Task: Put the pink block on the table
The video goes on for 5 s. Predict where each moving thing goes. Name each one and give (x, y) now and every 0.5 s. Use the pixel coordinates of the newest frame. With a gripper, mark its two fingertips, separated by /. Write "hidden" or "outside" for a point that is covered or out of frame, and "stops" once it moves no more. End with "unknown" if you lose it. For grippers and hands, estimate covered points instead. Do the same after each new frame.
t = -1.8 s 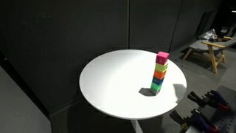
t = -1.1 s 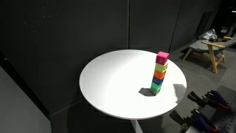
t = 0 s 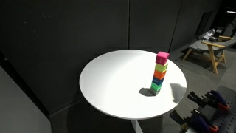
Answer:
gripper: (220, 34)/(216, 38) (213, 35)/(208, 39) (204, 38)/(196, 43) (193, 41)/(184, 45) (184, 44)/(174, 48) (176, 44)/(166, 48) (171, 44)/(161, 49) (170, 46)/(161, 50) (170, 48)/(161, 53) (169, 49)/(160, 54) (166, 50)/(157, 55)

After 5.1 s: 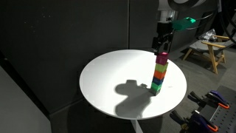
pink block: (162, 58) (162, 58) (162, 58) (162, 58) (162, 58) (162, 58) (163, 55) (166, 50) (171, 45) (177, 41) (180, 41)
gripper: (166, 50)/(157, 55) (166, 51)/(157, 56) (166, 52)/(157, 57) (166, 53)/(158, 58) (166, 55)/(159, 59) (165, 56)/(160, 59) (165, 53)/(160, 56) (168, 48)/(163, 50) (174, 42)/(169, 45) (180, 40)/(174, 42) (184, 40)/(178, 41)

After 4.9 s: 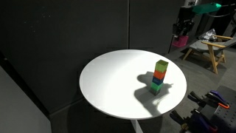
pink block: (180, 41) (180, 43) (179, 47) (178, 52) (178, 53) (178, 54) (176, 56) (176, 59) (176, 61) (177, 64) (177, 67)
gripper: (183, 40)/(177, 41) (183, 41)/(178, 43) (181, 46)/(177, 47) (180, 50)/(176, 52) (180, 51)/(176, 53) (180, 51)/(176, 53) (178, 54)/(174, 56) (177, 57)/(173, 59) (178, 60)/(174, 62) (179, 63)/(176, 65) (179, 65)/(176, 68)

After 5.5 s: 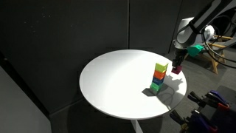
pink block: (176, 69) (175, 72) (172, 74) (171, 76) (170, 77) stops
gripper: (178, 68)/(175, 70) (176, 70)/(173, 73) (174, 72)/(171, 74) (172, 74)/(169, 76) (172, 75)/(168, 78) (172, 75)/(168, 78) (173, 73)/(168, 77) (174, 70)/(169, 74) (177, 67)/(171, 72) (181, 65)/(175, 69) (186, 62)/(179, 67)

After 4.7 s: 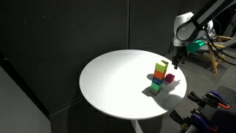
gripper: (183, 64)/(177, 69) (186, 61)/(179, 66) (187, 58)/(180, 63) (187, 56)/(180, 61) (185, 55)/(179, 59) (185, 53)/(179, 57) (188, 50)/(182, 55) (193, 46)/(188, 51) (201, 43)/(196, 48) (209, 39)/(205, 44) (214, 37)/(209, 42)

